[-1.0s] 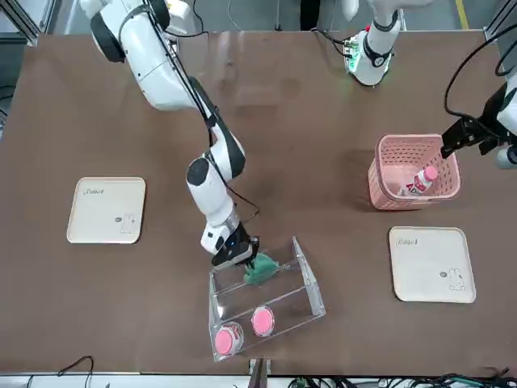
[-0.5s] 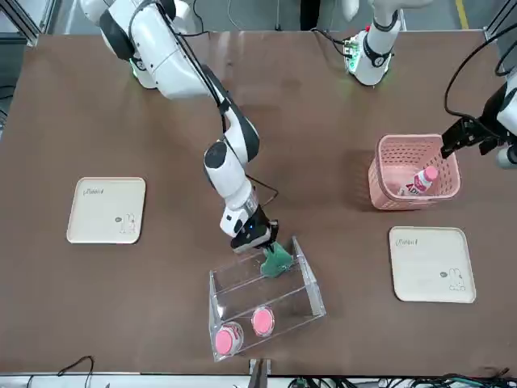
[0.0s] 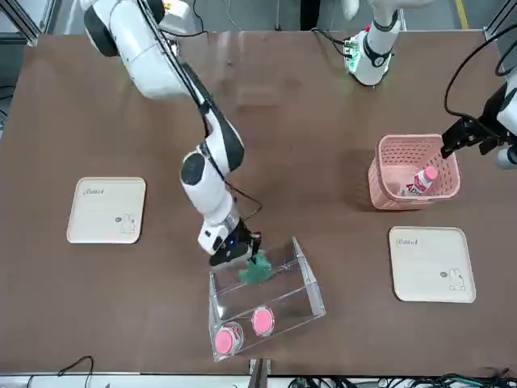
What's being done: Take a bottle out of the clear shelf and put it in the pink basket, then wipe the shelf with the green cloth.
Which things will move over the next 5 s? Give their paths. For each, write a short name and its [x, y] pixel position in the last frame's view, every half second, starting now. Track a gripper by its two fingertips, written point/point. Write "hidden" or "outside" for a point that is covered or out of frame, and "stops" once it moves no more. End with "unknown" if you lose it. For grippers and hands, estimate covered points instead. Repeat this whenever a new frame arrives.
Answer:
green cloth: [255, 269] [212, 252] [169, 235] [125, 217] [108, 206] [99, 203] [95, 205] [91, 205] [88, 204] stops
left gripper: [253, 263]/[256, 260] [207, 248]/[210, 245] [162, 233]/[164, 229] [116, 217]/[118, 213] [97, 205]/[98, 201] [86, 201]/[87, 197] [81, 202]/[82, 198] [76, 204]/[77, 200] [71, 208]/[75, 201] [63, 217]/[73, 200] [50, 223]/[65, 199]

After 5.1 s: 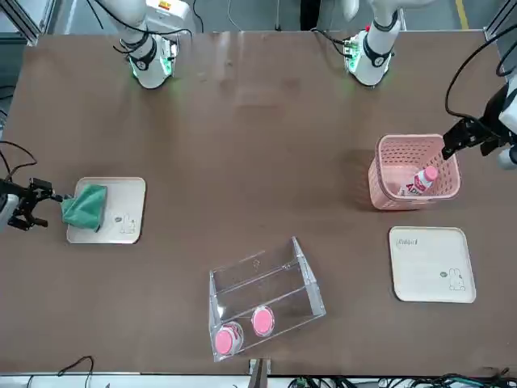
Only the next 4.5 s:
left gripper: [48, 224]/[64, 199] [47, 230]/[69, 208] [45, 197]/[74, 184] [50, 162]/[82, 154] [43, 152]/[77, 148] [37, 154]/[71, 151] [36, 160]/[72, 158] stops

